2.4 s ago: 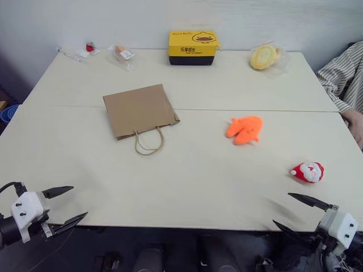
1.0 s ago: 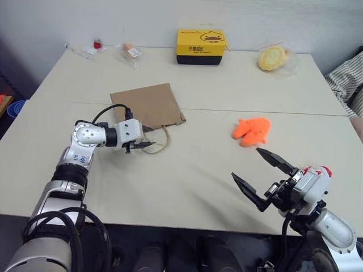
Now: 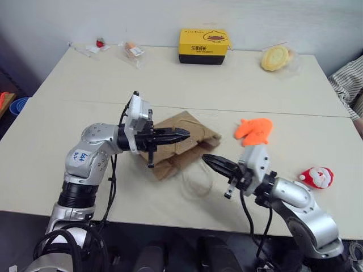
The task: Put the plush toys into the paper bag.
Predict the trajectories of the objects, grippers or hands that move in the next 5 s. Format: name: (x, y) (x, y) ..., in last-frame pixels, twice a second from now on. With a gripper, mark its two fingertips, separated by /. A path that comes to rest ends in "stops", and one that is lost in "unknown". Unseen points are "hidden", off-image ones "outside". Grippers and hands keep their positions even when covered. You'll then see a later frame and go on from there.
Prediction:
brown paper bag: (177, 145) (179, 148) (177, 149) (175, 150) (177, 148) (177, 150) (177, 150) (177, 150) (175, 149) (172, 151) (170, 155)
orange plush toy: (252, 130) (252, 130) (252, 130) (252, 130) (252, 130) (252, 130) (252, 130) (251, 128) (234, 141) (205, 155) (188, 160)
left gripper: (190, 133)/(190, 135) (200, 134)/(200, 136) (191, 111)/(191, 114) (185, 107)/(185, 110) (189, 115)/(189, 117) (192, 119)/(192, 121) (191, 120)/(191, 123) (191, 121)/(191, 123) (193, 119)/(193, 122) (196, 122)/(196, 125) (198, 127)/(198, 129)
right gripper: (203, 155)/(202, 158) (185, 152)/(184, 154) (184, 158)/(182, 160) (182, 160)/(181, 162) (212, 146)/(200, 167) (272, 159)/(253, 173) (269, 138)/(250, 143) (256, 129)/(250, 132) (237, 142)/(235, 144) (208, 155)/(206, 159) (186, 159)/(184, 163)

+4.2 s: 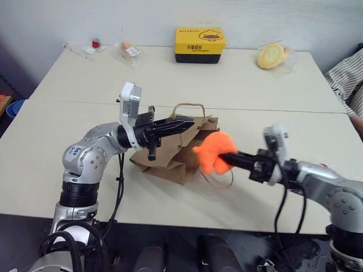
brown paper bag: (174, 148) (171, 152) (168, 156) (170, 157) (170, 157) (170, 157) (171, 156) (166, 157) (161, 158) (157, 157) (155, 158)
orange plush toy: (216, 152) (198, 157) (181, 162) (185, 161) (185, 162) (185, 162) (186, 161) (180, 162) (174, 164) stops
Santa plush toy: (315, 175) (315, 175) (315, 175) (315, 175) (315, 175) (317, 176) (314, 174) (261, 160) (191, 146) (186, 139) (184, 139)
left gripper: (195, 120)/(195, 122) (197, 124)/(197, 127) (199, 129)/(199, 131) (193, 129)/(193, 131) (193, 130)/(193, 133) (195, 132)/(195, 135) (192, 128)/(192, 131) (183, 124)/(183, 126) (178, 124)/(178, 127) (178, 127)/(178, 130) (178, 128)/(178, 131)
right gripper: (221, 153)/(219, 156) (199, 157)/(197, 160) (177, 160)/(175, 165) (227, 143)/(215, 158) (313, 161)/(293, 175) (348, 190)/(327, 204) (319, 168)/(306, 182) (262, 154)/(257, 162) (190, 141)/(188, 148) (184, 136)/(182, 141) (183, 136)/(180, 141)

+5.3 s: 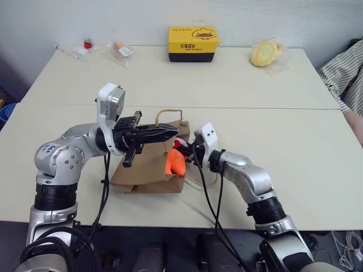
brown paper bag: (152, 159) (147, 164) (147, 167) (147, 164) (147, 162) (156, 158) (174, 148) (191, 139) (200, 135) (203, 135) (206, 136)
orange plush toy: (171, 163) (166, 169) (165, 172) (164, 170) (163, 167) (169, 162) (181, 152) (193, 143) (200, 139) (204, 140) (207, 141)
Santa plush toy: (180, 147) (168, 152) (164, 155) (163, 153) (162, 151) (168, 147) (182, 138) (196, 129) (204, 125) (208, 126) (211, 126)
left gripper: (178, 130)/(178, 132) (176, 133)/(176, 135) (172, 136)/(172, 138) (168, 129)/(168, 131) (164, 121)/(164, 124) (166, 118)/(166, 120) (174, 115)/(174, 117) (182, 112)/(182, 114) (185, 113)/(186, 119) (176, 119)/(181, 133) (168, 124)/(176, 147)
right gripper: (179, 143)/(176, 148) (170, 146)/(167, 151) (184, 138)/(175, 156) (188, 146)/(183, 157) (193, 154)/(191, 158) (202, 147)/(201, 149) (213, 128)/(213, 130) (225, 110)/(224, 111) (237, 115)/(235, 118) (244, 134)/(241, 139) (252, 153)/(247, 161)

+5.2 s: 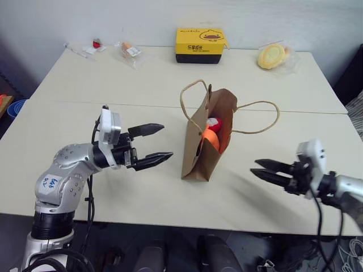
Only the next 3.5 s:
brown paper bag: (208, 136) (207, 135) (200, 130) (204, 129) (198, 144) (192, 154) (193, 157) (194, 159)
orange plush toy: (208, 141) (207, 140) (197, 135) (198, 135) (194, 144) (189, 152) (187, 155) (185, 159)
Santa plush toy: (213, 126) (212, 125) (205, 124) (209, 126) hidden hidden hidden hidden
left gripper: (164, 126)/(174, 153) (179, 137)/(194, 163) (182, 136)/(201, 161) (185, 132)/(202, 148) (175, 146)/(179, 151) (160, 152)/(162, 159) (150, 148)/(153, 164) (140, 144)/(144, 168)
right gripper: (255, 161)/(250, 169) (214, 160)/(213, 162) (198, 162)/(197, 164) (190, 165)/(189, 167) (223, 174)/(223, 176) (252, 175)/(249, 180) (265, 167)/(258, 178) (277, 159)/(267, 176)

